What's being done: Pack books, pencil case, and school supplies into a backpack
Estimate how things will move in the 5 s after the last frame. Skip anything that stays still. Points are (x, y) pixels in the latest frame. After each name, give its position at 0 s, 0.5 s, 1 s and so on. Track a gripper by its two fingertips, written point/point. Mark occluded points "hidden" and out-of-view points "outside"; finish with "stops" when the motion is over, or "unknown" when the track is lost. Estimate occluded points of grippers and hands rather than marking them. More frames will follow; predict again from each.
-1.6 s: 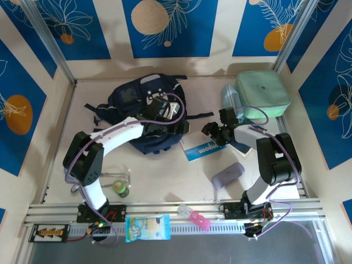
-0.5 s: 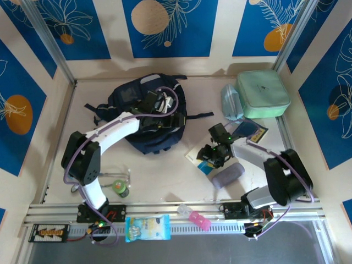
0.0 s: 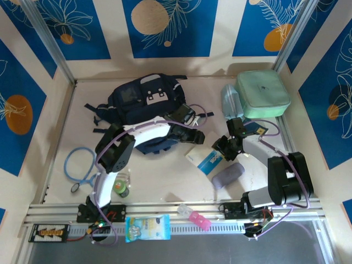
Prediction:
white and blue notebook: (208, 153) (207, 153) (207, 153) (206, 151) (205, 150) (200, 140) (186, 111) (170, 89) (167, 87) (173, 93) (186, 100)
left gripper: (202, 140)/(197, 142) (201, 142)/(193, 144) (199, 145)/(189, 146) (206, 146)/(194, 145) (207, 145)/(200, 144) (197, 135)/(195, 136) (181, 111)/(179, 114) (167, 94)/(166, 96) (163, 90)/(163, 93) (163, 96)/(161, 100) (162, 109)/(159, 112)
right gripper: (215, 148)/(224, 158) (214, 148)/(223, 158) (213, 148)/(222, 158) (209, 145)/(218, 156) (208, 145)/(217, 156) (207, 139)/(216, 151) (201, 124)/(207, 136) (183, 105)/(185, 117) (178, 96)/(178, 105) (182, 100)/(184, 105) (193, 106)/(194, 110)

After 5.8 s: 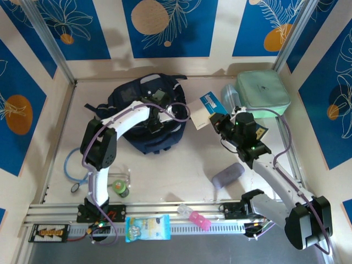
navy blue backpack: (146, 113) (149, 113) (152, 114) (154, 114) stops
white and blue notebook: (206, 111) (191, 110) (176, 108) (162, 107) (156, 110) (153, 111) hidden hidden hidden hidden hidden
dark blue book with yellow label: (247, 137) (247, 137) (247, 137) (247, 137) (247, 137) (247, 137) (247, 137) (247, 137) (243, 137) (231, 141) (231, 141)
left gripper: (161, 129)/(156, 132) (163, 117)/(159, 120) (165, 105)/(162, 107) (166, 95)/(164, 97) (164, 93)/(162, 95) (162, 92)/(160, 95) (168, 119)/(162, 123) (176, 124)/(170, 131) (180, 123)/(174, 130) (196, 126)/(191, 132) (214, 134)/(208, 139)
right gripper: (210, 116)/(211, 119) (196, 114)/(197, 117) (182, 112)/(183, 114) (169, 110)/(171, 114) (162, 112)/(167, 119) (165, 114)/(173, 124) (200, 119)/(209, 130) (228, 124)/(237, 134) (224, 129)/(234, 138) (212, 132)/(222, 142) (228, 141)/(234, 151)

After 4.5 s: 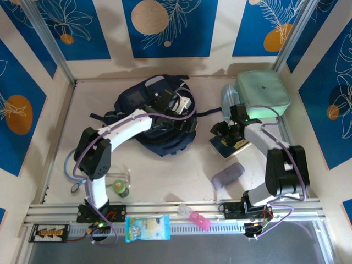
dark blue book with yellow label: (231, 141) (231, 141) (231, 141) (231, 141) (231, 140) (230, 140) (230, 140) (227, 133) (206, 119) (180, 113) (178, 113)
left gripper: (196, 126)/(191, 132) (214, 134)/(208, 139) (224, 140)/(218, 145) (225, 141)/(219, 146) (225, 141)/(219, 146) (225, 141)/(219, 146) (225, 140)/(219, 146) (213, 124)/(206, 131) (191, 102)/(181, 110) (174, 101)/(162, 110) (173, 102)/(166, 107)
right gripper: (212, 132)/(222, 142) (228, 141)/(234, 151) (233, 144)/(238, 154) (233, 144)/(237, 154) (234, 144)/(237, 153) (234, 144)/(238, 150) (235, 143)/(238, 148) (232, 133)/(233, 136) (212, 120)/(214, 123) (190, 114)/(192, 116) (188, 114)/(190, 116)

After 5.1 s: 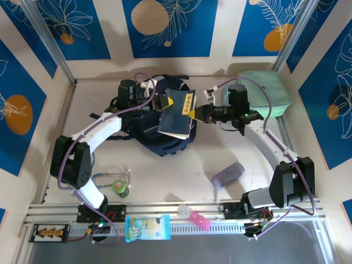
dark blue book with yellow label: (177, 113) (169, 104) (160, 92) (155, 86) (153, 85) (162, 89) (192, 94) (210, 98) (216, 104) (222, 109) (217, 115)
left gripper: (173, 102)/(167, 107) (162, 95)/(160, 98) (151, 85)/(150, 89) (147, 83)/(145, 86) (146, 82)/(144, 85) (148, 85)/(146, 93) (163, 100)/(158, 110) (173, 115)/(166, 122) (174, 126)/(169, 131) (174, 130)/(170, 133) (172, 120)/(169, 123)
right gripper: (188, 114)/(189, 116) (190, 111)/(195, 120) (174, 106)/(178, 120) (166, 95)/(166, 111) (164, 92)/(165, 106) (172, 95)/(175, 103) (199, 99)/(201, 103) (216, 103)/(218, 107) (222, 109)/(223, 112) (227, 113)/(229, 117) (222, 119)/(224, 122)

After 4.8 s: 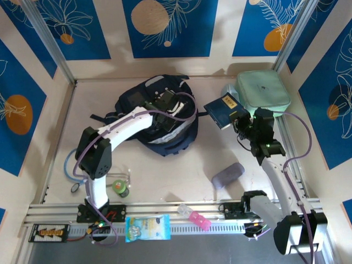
dark blue book with yellow label: (225, 111) (205, 122) (177, 111) hidden hidden hidden hidden hidden hidden hidden hidden
left gripper: (173, 127)/(170, 129) (170, 111)/(168, 113) (170, 108)/(168, 110) (165, 106)/(163, 108) (160, 104)/(158, 106) (157, 105)/(154, 109) (152, 109)/(146, 119) (130, 124)/(120, 136) (130, 124)/(122, 133) (129, 119)/(119, 128) (134, 122)/(127, 131)
right gripper: (230, 115)/(232, 118) (211, 125)/(213, 128) (182, 114)/(184, 117) (168, 112)/(170, 115) (163, 111)/(167, 119) (182, 116)/(188, 131) (202, 125)/(213, 139) (186, 136)/(195, 146) (183, 138)/(191, 146) (183, 124)/(189, 131) (179, 122)/(184, 130)

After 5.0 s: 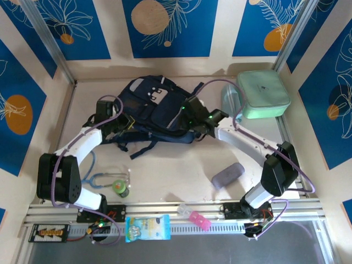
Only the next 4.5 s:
left gripper: (134, 122)/(127, 131) (135, 122)/(126, 132) (135, 122)/(125, 133) (136, 123)/(127, 132) (138, 123)/(130, 132) (139, 124)/(132, 132) (135, 119)/(125, 131) (130, 113)/(115, 130) (139, 119)/(130, 134) (141, 124)/(136, 133)
right gripper: (179, 122)/(184, 130) (144, 127)/(152, 139) (137, 128)/(144, 137) (143, 129)/(149, 136) (153, 130)/(158, 138) (162, 132)/(167, 139) (158, 134)/(162, 140) (150, 136)/(152, 140) (146, 135)/(149, 139) (146, 135)/(148, 139)

